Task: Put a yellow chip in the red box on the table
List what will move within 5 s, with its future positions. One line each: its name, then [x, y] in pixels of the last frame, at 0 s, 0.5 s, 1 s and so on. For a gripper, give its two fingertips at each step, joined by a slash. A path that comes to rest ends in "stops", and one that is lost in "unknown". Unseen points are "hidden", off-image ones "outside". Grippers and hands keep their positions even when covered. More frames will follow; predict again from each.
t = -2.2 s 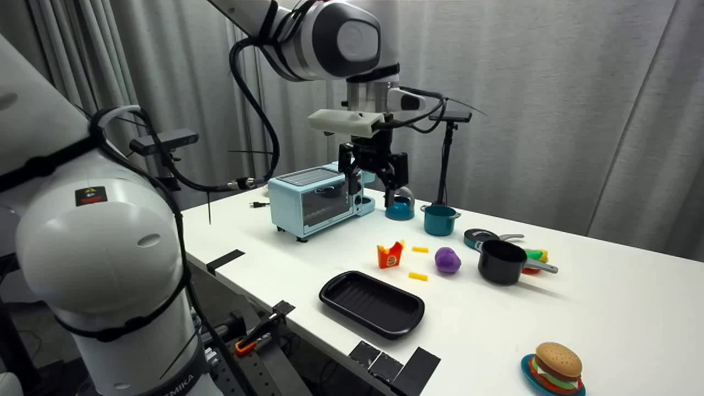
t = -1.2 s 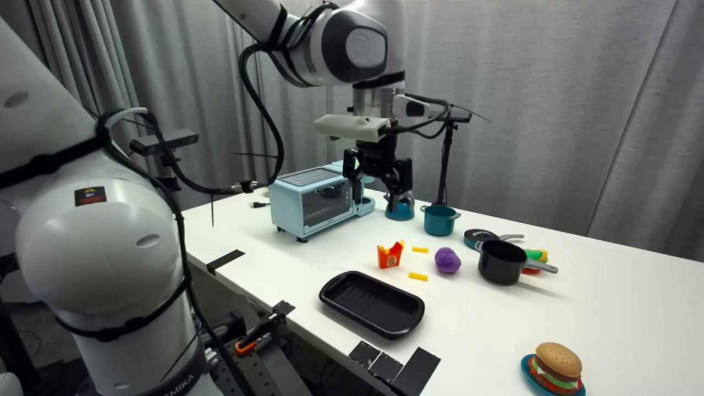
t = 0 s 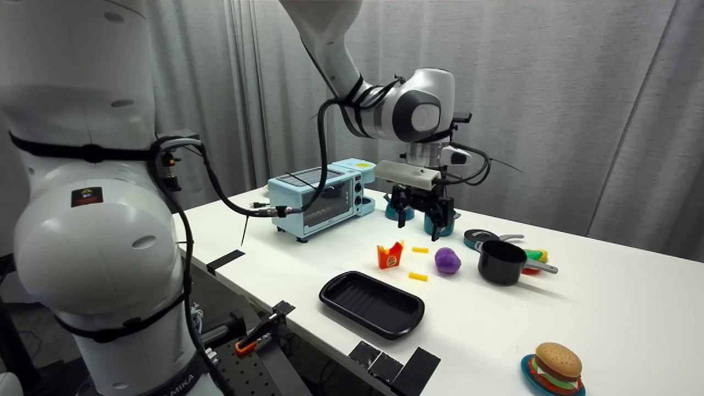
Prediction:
gripper: [434, 239]/[403, 227] [438, 239]/[407, 228] [428, 246]/[399, 234] [431, 254]/[406, 240] [434, 262]/[412, 247] [430, 272]/[411, 255] [428, 278]/[412, 260] [430, 284]/[415, 266] [429, 287]/[418, 273] [427, 280]/[424, 276] [428, 270]/[426, 267]

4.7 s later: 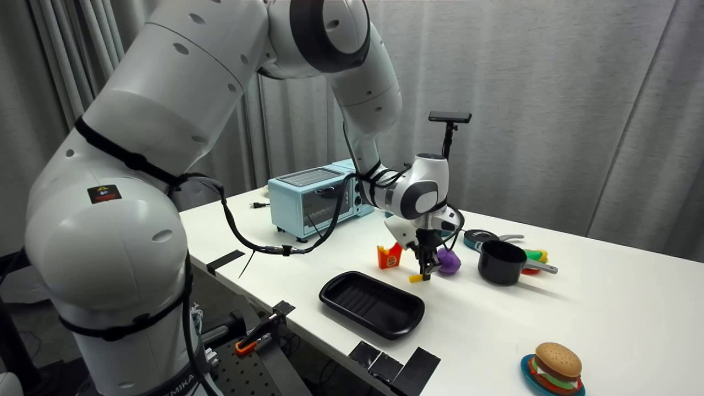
yellow toy chip: [419, 277] [415, 260] [411, 243] [404, 231] [397, 234] [398, 235] [400, 237] [399, 239] [398, 240] [395, 246] [391, 253]
gripper: [426, 278]/[424, 276] [431, 254]/[428, 252] [424, 232]/[421, 230] [411, 230]/[408, 228] [402, 232]/[399, 230] [405, 233]/[402, 232] [406, 235]/[402, 233] [405, 237]/[402, 236] [404, 237]/[401, 236] [407, 239]/[398, 235] [412, 239]/[392, 230]

